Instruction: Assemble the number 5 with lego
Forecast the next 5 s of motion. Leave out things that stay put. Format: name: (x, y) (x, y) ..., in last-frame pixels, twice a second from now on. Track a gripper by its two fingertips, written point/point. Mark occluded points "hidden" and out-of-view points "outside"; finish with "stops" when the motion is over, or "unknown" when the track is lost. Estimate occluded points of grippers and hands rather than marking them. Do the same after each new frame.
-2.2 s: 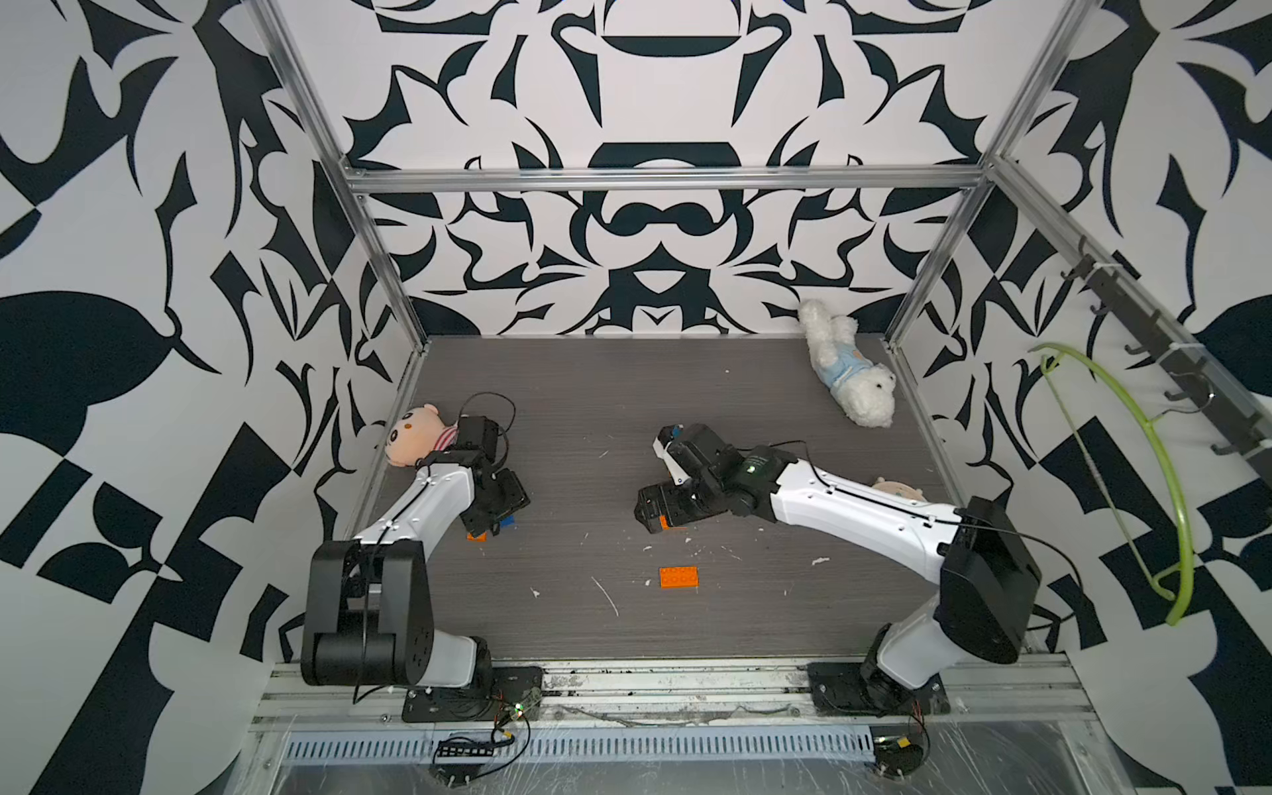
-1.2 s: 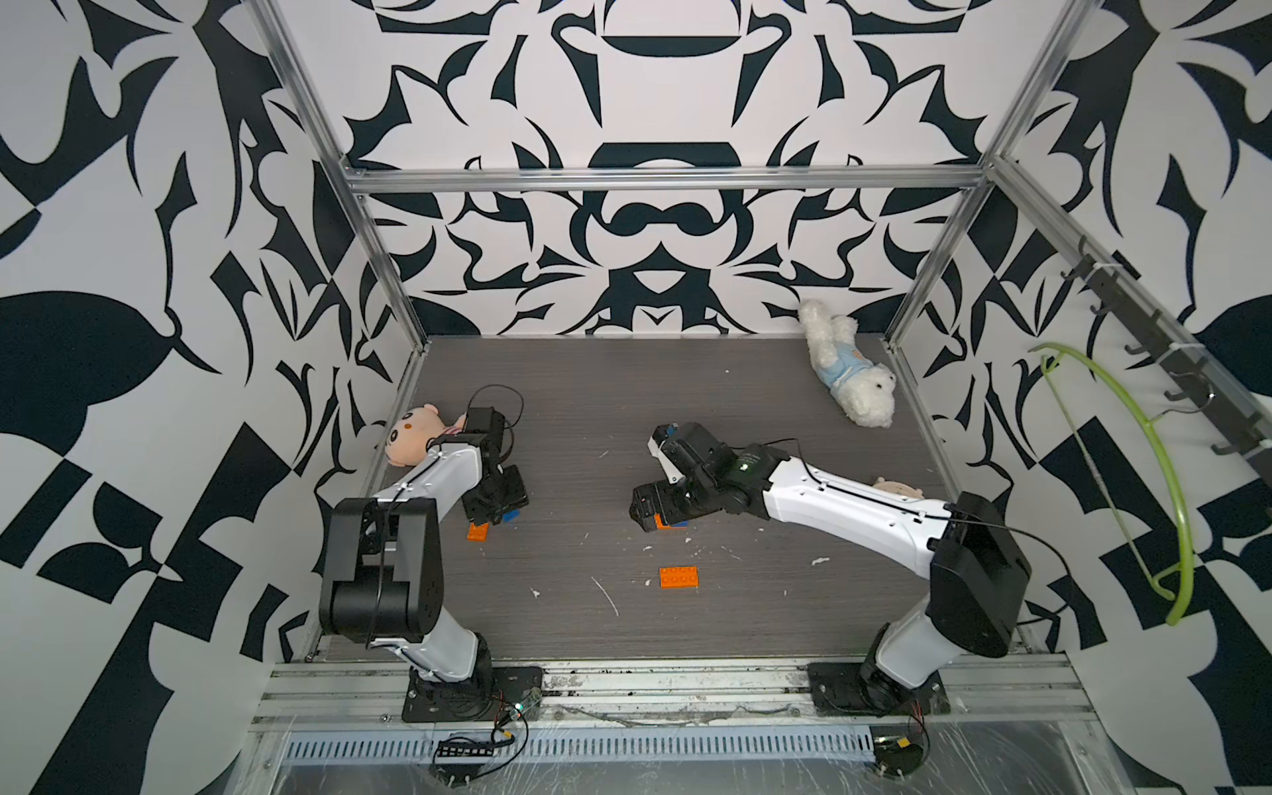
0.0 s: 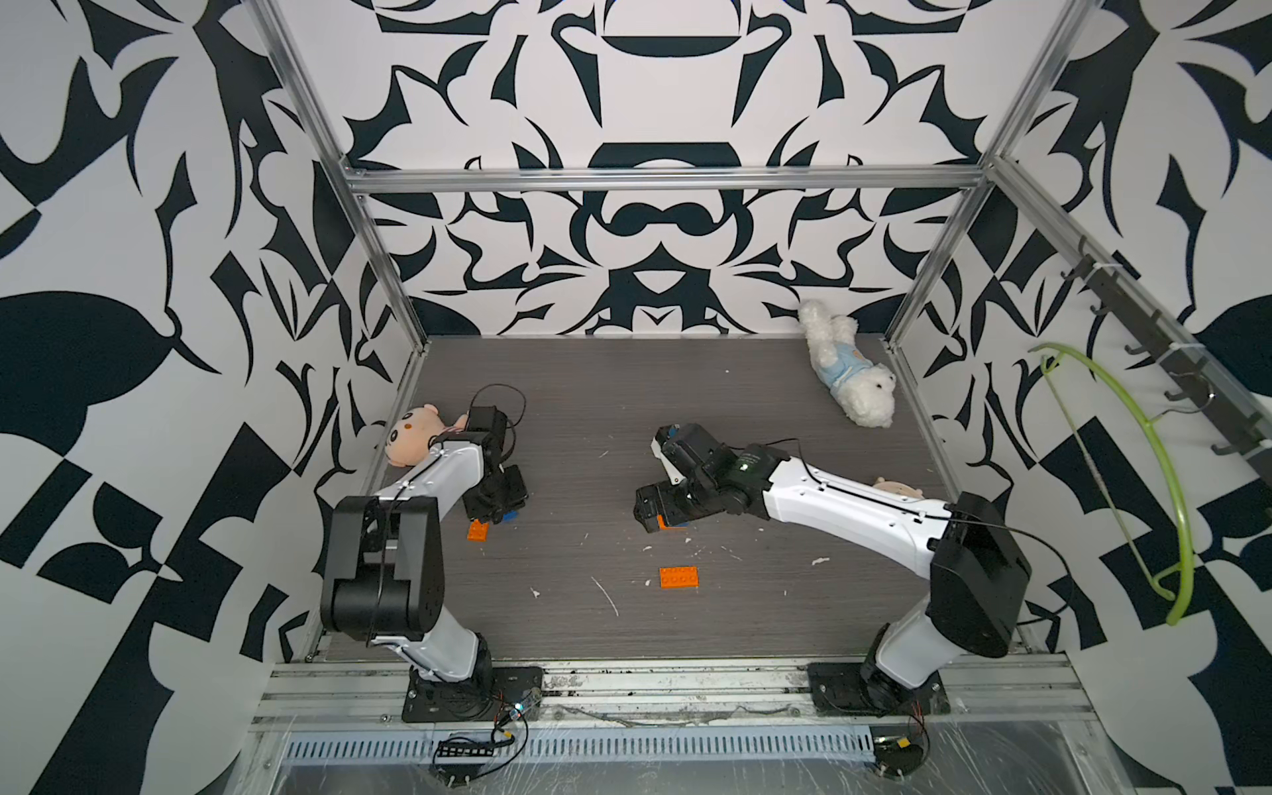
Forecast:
left gripper: (497, 521)/(519, 509) (559, 525)/(580, 519) (615, 555)/(638, 552) (660, 572)/(684, 570) stops
right gripper: (648, 531)/(638, 497) (702, 503)/(702, 467) (727, 517)/(729, 479) (747, 533)/(751, 497) (735, 543)/(739, 506) (731, 546)/(735, 509) (733, 544)/(737, 508) (738, 541)/(744, 505) stops

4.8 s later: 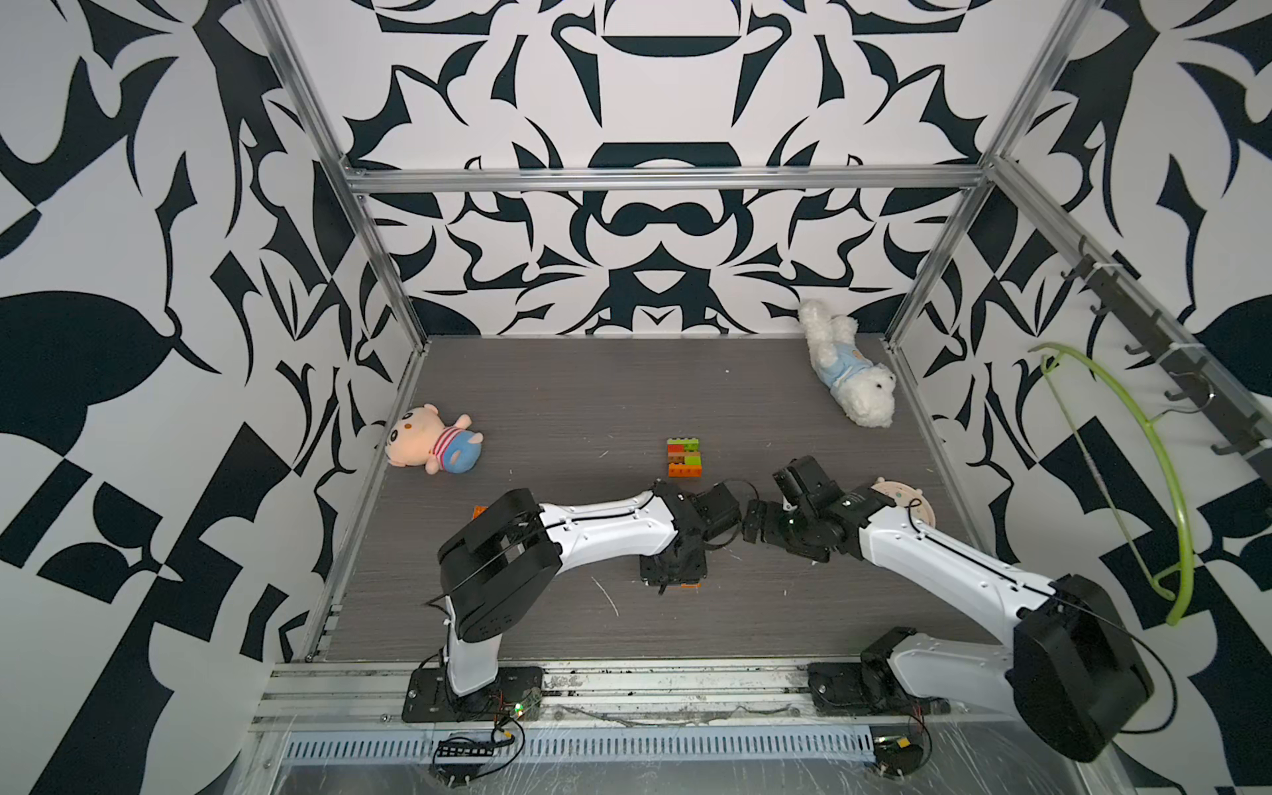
long orange lego brick: (479, 525) (479, 525) hidden hidden hidden hidden (481, 525) (487, 525) (500, 526) (564, 508) (693, 531)
left gripper: (660, 576)/(684, 574) (656, 566)/(680, 564) (652, 560)/(678, 558) (576, 544)/(603, 536) (509, 529)/(538, 517) (483, 520)/(513, 511) (469, 515)/(499, 508) (475, 516)/(499, 511) (484, 520)/(506, 513) (552, 502)/(574, 500) (688, 532)/(704, 521)
right gripper: (745, 541)/(751, 503) (745, 537)/(753, 499) (743, 533)/(751, 497) (730, 529)/(734, 492) (715, 527)/(715, 489) (694, 528)/(693, 490) (682, 529)/(680, 491) (683, 530)/(681, 491) (684, 529)/(682, 491) (711, 508)/(713, 471) (797, 486)/(814, 454)

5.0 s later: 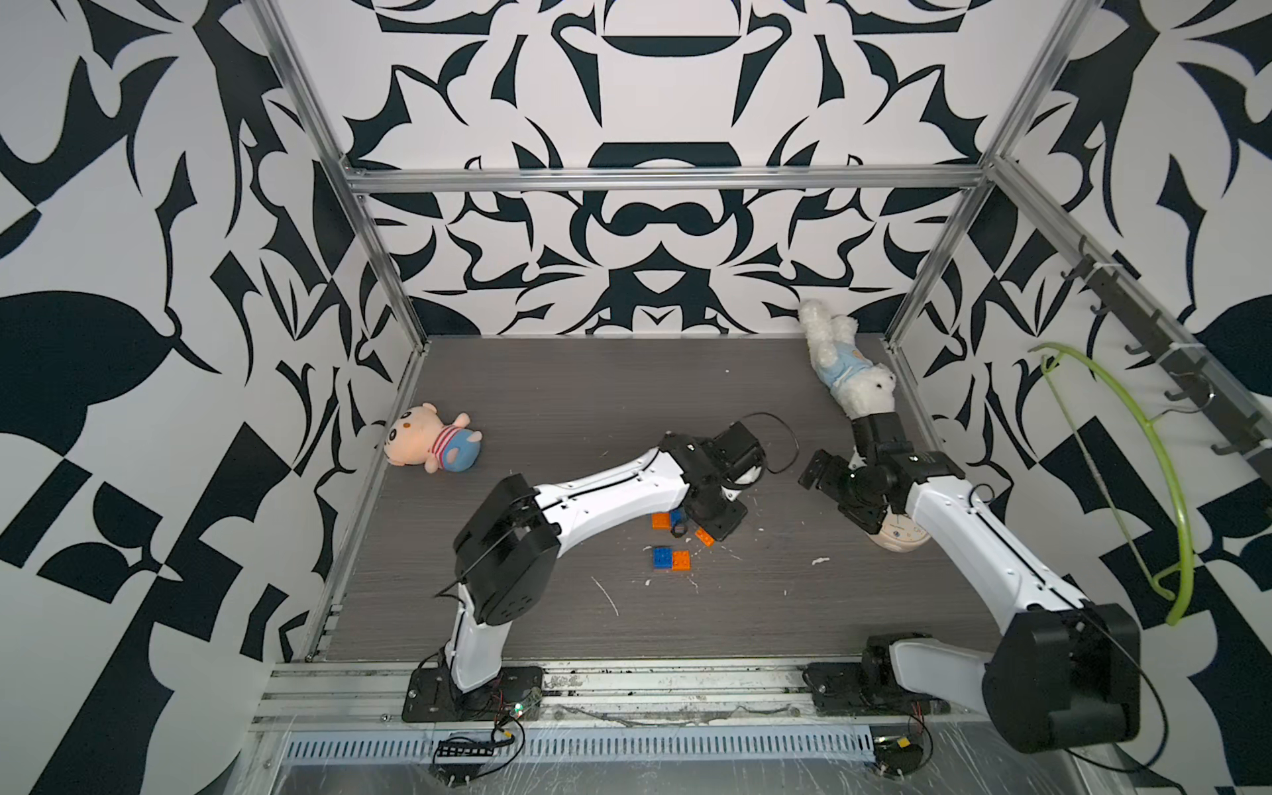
long orange lego brick: (702, 533) (715, 554) (722, 560) (723, 560) hidden hidden hidden hidden hidden hidden hidden
left gripper: (698, 535)/(713, 523) (714, 560)/(721, 544) (718, 566)/(730, 548) (670, 555)/(683, 527) (639, 549)/(648, 515) (633, 546)/(638, 512) (635, 544)/(638, 511) stops
right gripper: (803, 485)/(821, 453) (810, 486)/(828, 455) (806, 487)/(825, 456) (754, 529)/(758, 494) (717, 563)/(711, 526) (703, 576)/(696, 540) stops

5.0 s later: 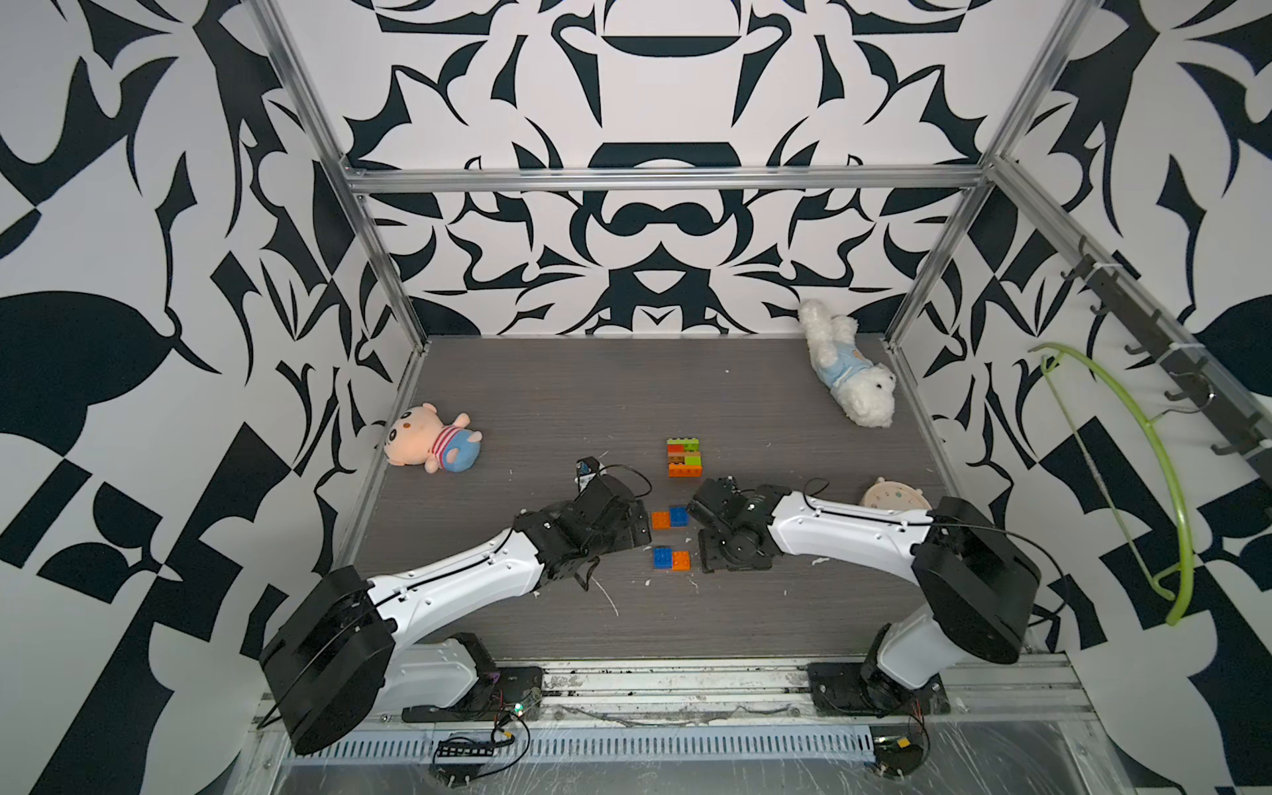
left gripper: (644, 543)/(642, 509) (642, 541)/(638, 507) (618, 541)/(610, 509) stops
right gripper: (708, 570)/(704, 541) (702, 558)/(698, 529) (660, 566)/(656, 537) (651, 568)/(649, 540) stops

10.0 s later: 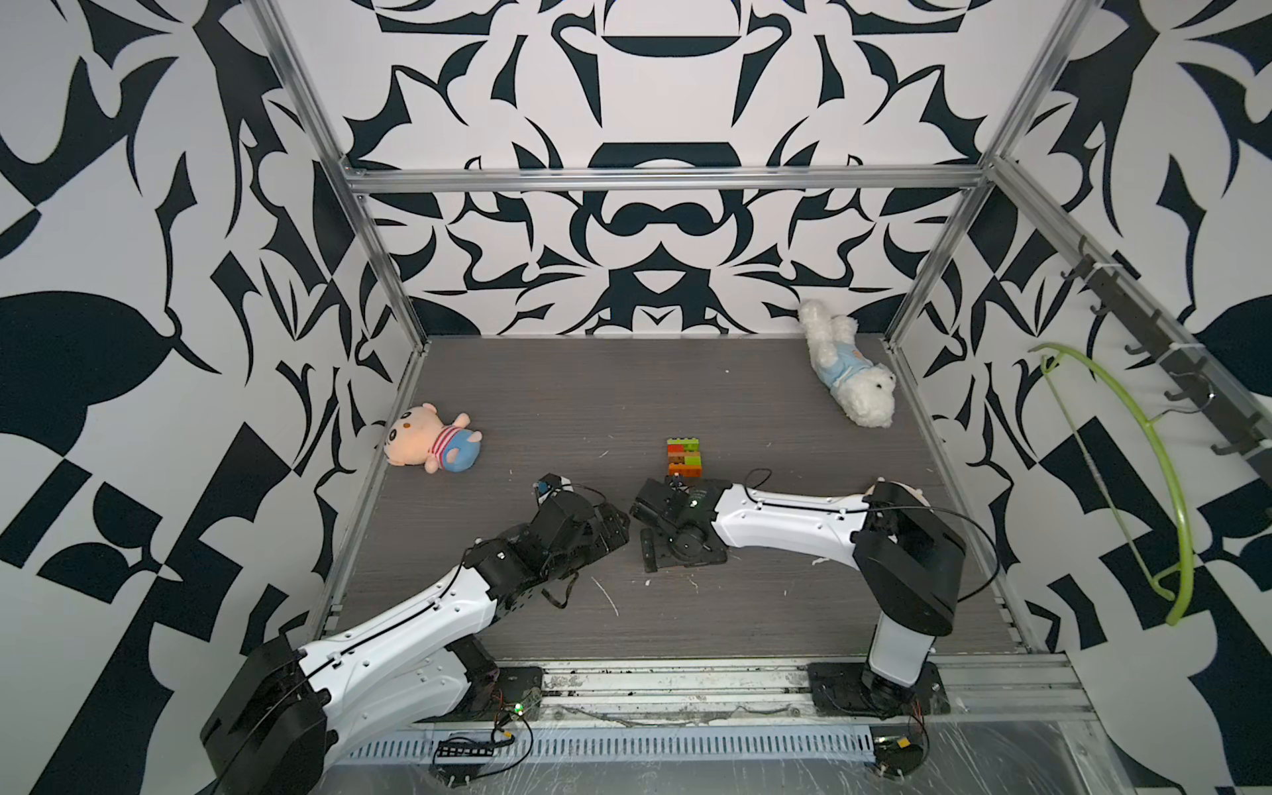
left gripper: (624, 543)/(622, 515) (624, 543)/(620, 515) (624, 544)/(620, 516) (624, 545)/(620, 517) (624, 545)/(620, 517) (626, 545)/(620, 517) (639, 533)/(633, 504) (640, 519)/(633, 489) (637, 509)/(630, 480) (630, 511)/(623, 483) (622, 512)/(616, 486)
right gripper: (650, 570)/(644, 535) (644, 569)/(640, 535) (646, 567)/(642, 536) (648, 567)/(644, 537) (648, 565)/(646, 537) (652, 563)/(648, 535) (676, 527)/(674, 499) (672, 519)/(670, 491) (665, 516)/(663, 488) (657, 519)/(655, 491) (650, 521)/(648, 494)

